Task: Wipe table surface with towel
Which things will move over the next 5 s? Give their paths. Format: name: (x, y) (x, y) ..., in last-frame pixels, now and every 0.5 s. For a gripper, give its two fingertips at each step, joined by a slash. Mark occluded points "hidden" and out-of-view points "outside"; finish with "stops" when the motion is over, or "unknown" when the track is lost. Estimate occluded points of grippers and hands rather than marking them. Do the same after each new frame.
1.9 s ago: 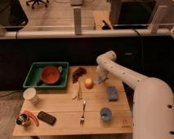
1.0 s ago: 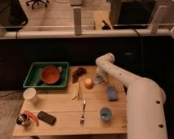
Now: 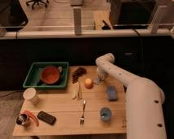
small blue-gray towel: (100, 79) (100, 79) (99, 79) (99, 79) (99, 80) (99, 80) (99, 80) (98, 81) (96, 83) (95, 85) (93, 88)
robot's right gripper: (100, 78)/(99, 78) (99, 79)/(98, 78) (98, 79)/(98, 79) (98, 79)/(98, 79) (98, 79)/(98, 79) (98, 79)/(97, 79) (98, 79)/(98, 79) (98, 79)/(98, 79) (98, 79)/(97, 79) (98, 83)/(97, 82) (97, 85)/(96, 84)

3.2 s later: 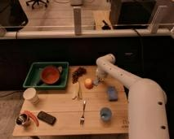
small blue-gray towel: (99, 80) (97, 82) (96, 84) (94, 86) (92, 88) (91, 90) (89, 93) (88, 95) (86, 97) (85, 99) (83, 101)
robot's right gripper: (98, 79)/(98, 79) (98, 79)/(98, 79) (98, 80)/(97, 79) (98, 83)/(97, 82) (96, 86)/(95, 85) (93, 89)/(92, 88) (91, 91)/(90, 90) (89, 92)/(88, 92) (88, 94)/(87, 94) (85, 96)/(84, 96) (83, 98)/(82, 97)

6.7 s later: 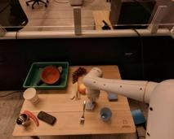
small blue-gray towel: (91, 103) (93, 97) (87, 96) (83, 95) (86, 95) (89, 93) (91, 90) (84, 96) (89, 99) (99, 96) (93, 93)
red-yellow apple: (83, 89) (83, 89) (82, 87) (80, 87) (80, 88) (81, 88) (82, 89) (78, 90) (79, 92) stops
pale banana peel: (75, 92) (75, 92) (75, 92) (74, 92) (72, 92) (72, 92) (72, 92) (70, 92) stops
robot's right gripper: (92, 100)/(91, 100) (94, 94)/(93, 94) (89, 92)/(88, 92) (82, 94)/(81, 94) (90, 95)/(89, 95) (99, 93)/(98, 93) (93, 89)/(92, 89) (84, 94)/(83, 94) (91, 97)/(90, 97) (102, 94)/(101, 94) (96, 89)/(96, 89)

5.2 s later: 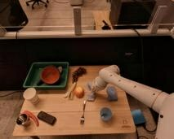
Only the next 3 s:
small blue-gray towel: (91, 92) (90, 95) (89, 97) (88, 100) stops
robot's right gripper: (92, 90)/(91, 90) (88, 97)/(87, 97) stops

